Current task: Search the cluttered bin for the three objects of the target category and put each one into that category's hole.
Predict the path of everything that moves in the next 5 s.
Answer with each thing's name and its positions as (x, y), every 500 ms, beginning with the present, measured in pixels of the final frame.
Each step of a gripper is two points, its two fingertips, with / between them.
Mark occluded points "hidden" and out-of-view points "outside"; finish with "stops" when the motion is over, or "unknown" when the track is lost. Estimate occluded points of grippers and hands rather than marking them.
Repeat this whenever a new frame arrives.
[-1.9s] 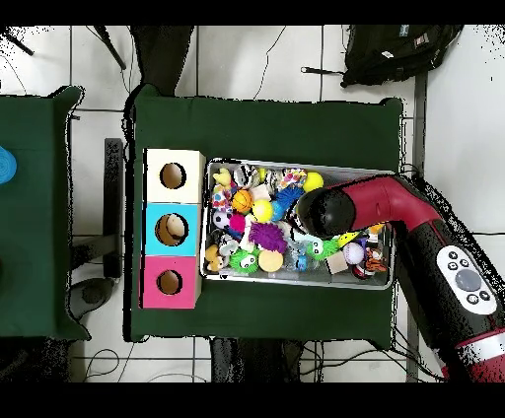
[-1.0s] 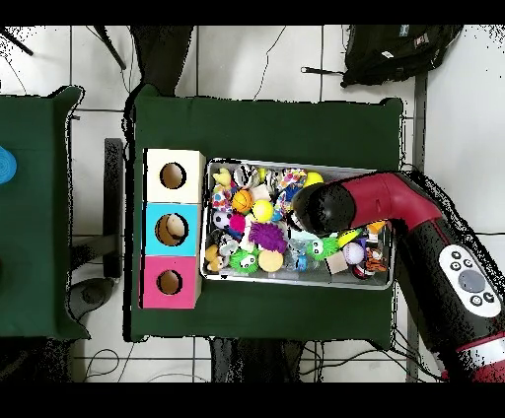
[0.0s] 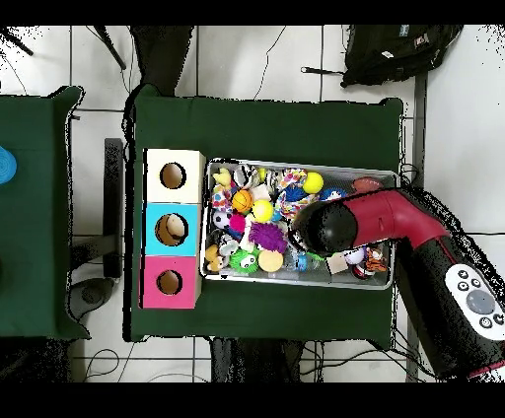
gripper: (302, 233)/(313, 221) (298, 249)/(309, 237) (295, 254)/(306, 242) (294, 253)/(305, 241) (293, 252)/(304, 240) (289, 252)/(299, 240) (290, 251)/(301, 240) (292, 253)/(302, 242) (294, 255)/(305, 244) (302, 256)/(314, 246) (302, 254)/(314, 244)

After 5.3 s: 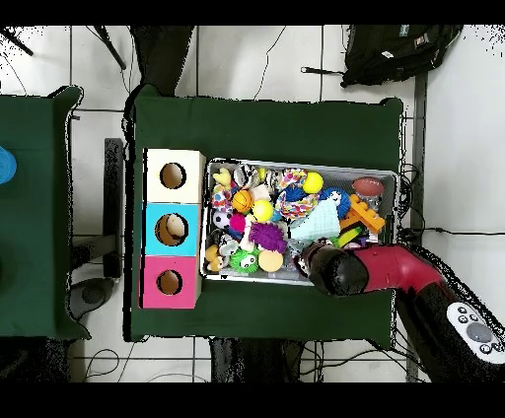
gripper: (301, 255)/(313, 245) (296, 256)/(307, 247) (293, 257)/(304, 247) (293, 257)/(304, 247) (293, 257)/(304, 247) (292, 256)/(303, 247) (292, 256)/(303, 247) (292, 256)/(303, 247) (292, 256)/(303, 247) (289, 257)/(300, 248) (286, 257)/(297, 248)

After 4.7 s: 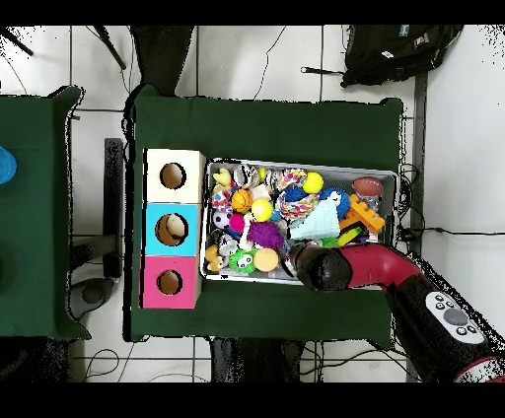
gripper: (287, 257)/(298, 248) (286, 257)/(297, 248) (287, 257)/(297, 248) (287, 257)/(298, 247) (287, 257)/(297, 247) (289, 255)/(289, 255) (289, 255)/(289, 255) (289, 256)/(299, 246) stops

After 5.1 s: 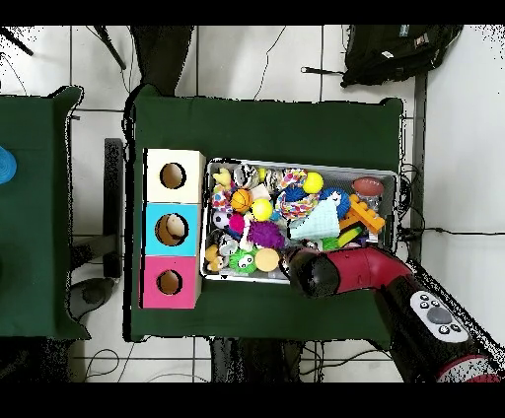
gripper: (289, 257)/(299, 247) (288, 257)/(299, 248) (288, 258)/(299, 248) (288, 258)/(299, 249) (288, 258)/(299, 249) (287, 258)/(299, 250) (286, 258)/(297, 250) (285, 256)/(297, 248) (281, 257)/(293, 249) (272, 257)/(285, 249) (268, 257)/(280, 249)

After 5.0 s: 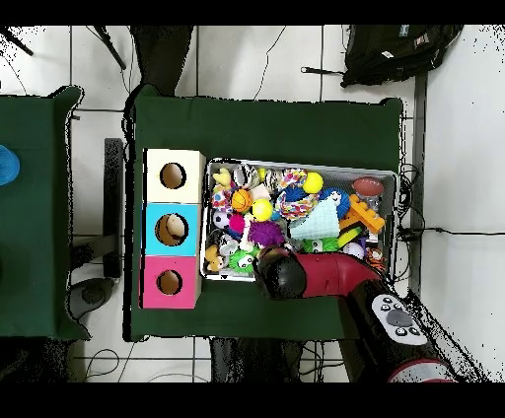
gripper: (268, 257)/(280, 249) (274, 257)/(286, 249) (286, 259)/(298, 252) (286, 260)/(299, 253) (282, 262)/(295, 255) (280, 269)/(292, 262) (287, 270)/(299, 263) (290, 271)/(302, 264) (295, 267)/(307, 260) (299, 261)/(311, 255) (300, 260)/(312, 254)

